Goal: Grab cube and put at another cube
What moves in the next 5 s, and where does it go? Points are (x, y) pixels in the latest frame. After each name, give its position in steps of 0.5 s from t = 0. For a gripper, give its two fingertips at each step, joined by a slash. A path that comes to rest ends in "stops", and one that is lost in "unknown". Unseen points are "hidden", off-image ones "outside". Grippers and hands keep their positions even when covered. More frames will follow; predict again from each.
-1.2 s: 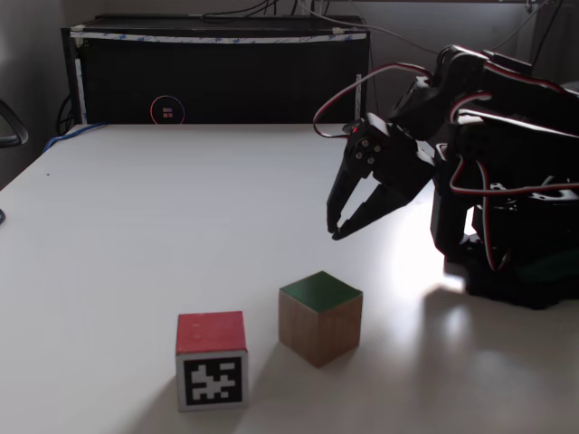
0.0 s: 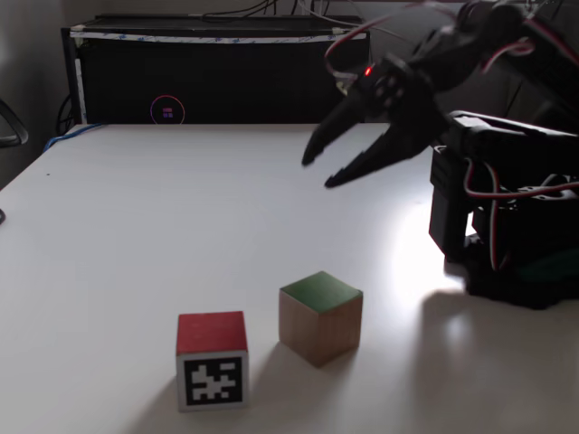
wooden cube with green top: (320, 318) (320, 318) (320, 318) (320, 318) (320, 318) (322, 317) (322, 309) (309, 284) (279, 261) (236, 274) (224, 283)
black robot gripper: (304, 165)/(327, 185) (294, 186)/(334, 202) (286, 238)/(340, 238) (287, 283)/(349, 268) (294, 311)/(357, 286) (291, 329)/(355, 299) (292, 331)/(349, 298) (276, 301)/(339, 272) (240, 276)/(314, 250) (194, 289)/(273, 263) (181, 299)/(261, 272)

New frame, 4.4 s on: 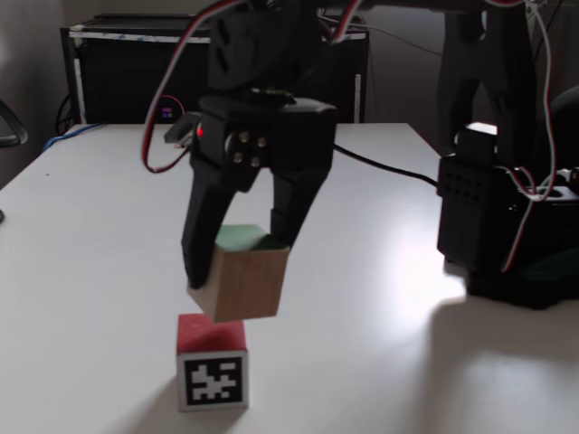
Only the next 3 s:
wooden cube with green top: (239, 272) (226, 281) (217, 291) (215, 297) stops
black robot gripper: (196, 288)/(276, 261) (184, 297)/(264, 270) (169, 306)/(256, 281) (168, 287)/(269, 273) (199, 211)/(294, 226) (242, 107)/(302, 170) (304, 199)/(326, 226)

